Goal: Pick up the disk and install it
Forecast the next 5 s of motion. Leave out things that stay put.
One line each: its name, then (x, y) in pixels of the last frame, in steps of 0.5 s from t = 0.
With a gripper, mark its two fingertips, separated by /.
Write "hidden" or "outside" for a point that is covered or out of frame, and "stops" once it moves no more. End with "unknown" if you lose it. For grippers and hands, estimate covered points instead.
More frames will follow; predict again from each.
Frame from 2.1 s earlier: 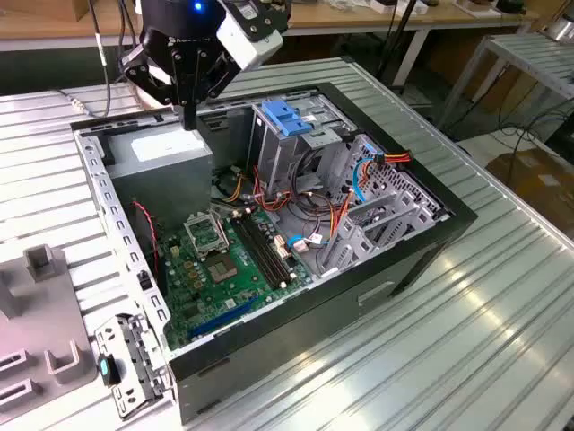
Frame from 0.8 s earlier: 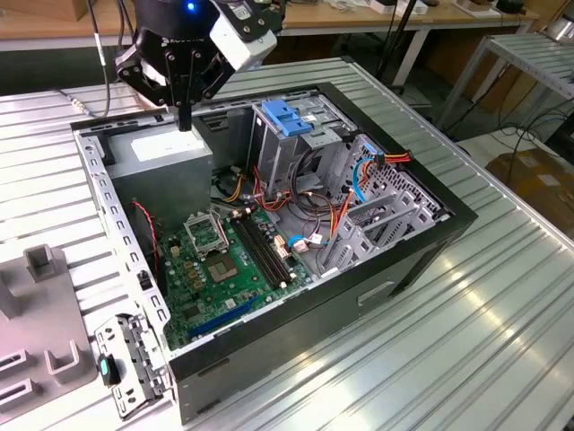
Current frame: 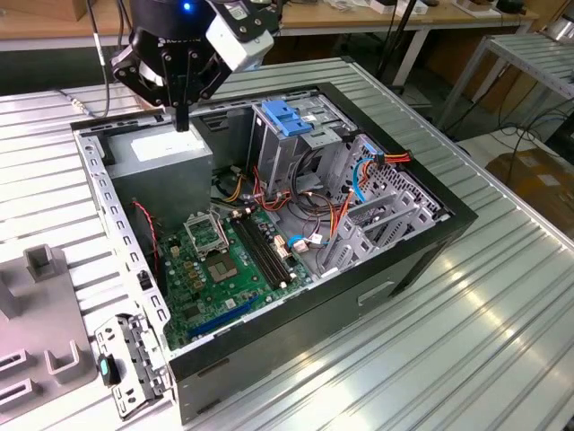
gripper: (184, 131)/(184, 131) (183, 131)/(183, 131) (182, 131)/(182, 131) (182, 131)/(181, 131) (181, 132)/(180, 132) (180, 132)/(179, 132) (178, 132)/(178, 132) (173, 133)/(173, 133) (168, 134)/(168, 134) (165, 135)/(164, 135) (162, 136)/(161, 136)

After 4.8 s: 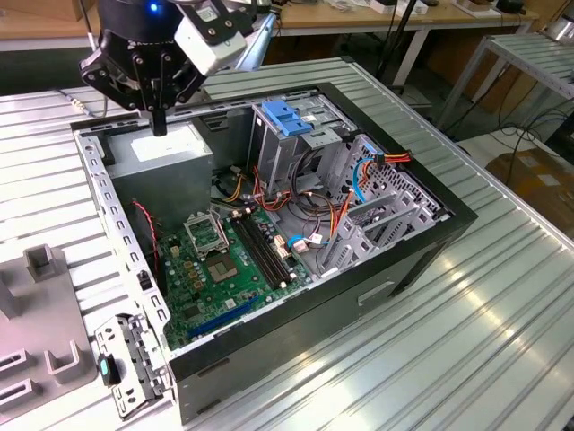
gripper: (163, 136)/(162, 136) (160, 136)/(159, 136) (157, 137)/(157, 137) (154, 137)/(154, 137) (152, 138)/(151, 138) (148, 139)/(147, 139) (144, 140)/(144, 140) (141, 140)/(141, 140) (139, 141)/(138, 141) (136, 141)/(135, 142) (134, 142)/(133, 142)

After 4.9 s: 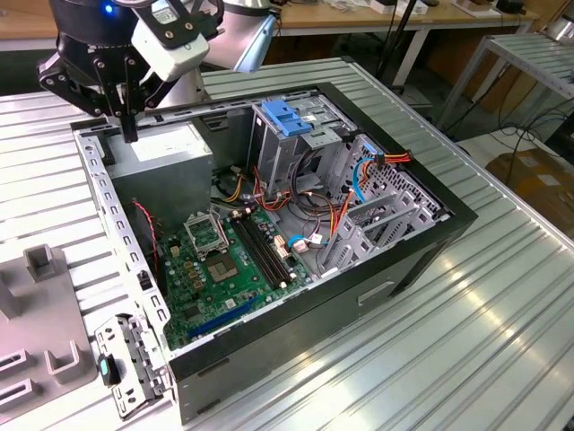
gripper: (134, 142)/(134, 142) (132, 143)/(131, 143) (129, 143)/(129, 143) (126, 144)/(126, 144) (123, 144)/(122, 145) (120, 145)/(120, 145) (117, 146)/(117, 146) (114, 147)/(114, 147) (111, 147)/(111, 147) (108, 148)/(107, 148) (105, 149)/(104, 149)

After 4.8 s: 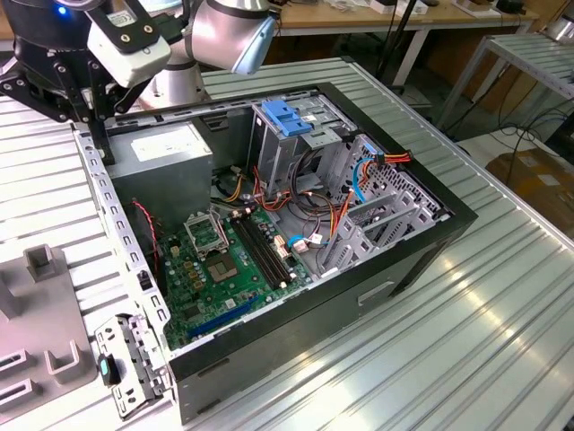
gripper: (106, 149)/(105, 149) (103, 149)/(102, 149) (99, 150)/(98, 150) (94, 151)/(94, 151) (91, 152)/(90, 152) (88, 153)/(87, 153) (83, 154)/(82, 154) (78, 155)/(77, 155) (72, 156)/(71, 156) (61, 159)/(60, 159) (50, 161)/(50, 161)

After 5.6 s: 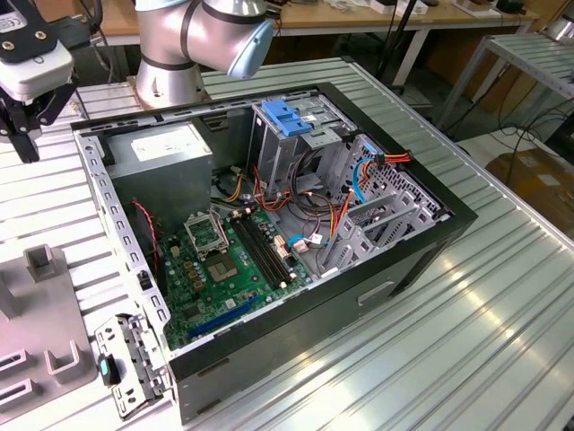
gripper: (36, 164)/(35, 164) (25, 165)/(24, 166) (15, 161)/(14, 162) (5, 162)/(4, 162) outside outside outside outside outside outside outside

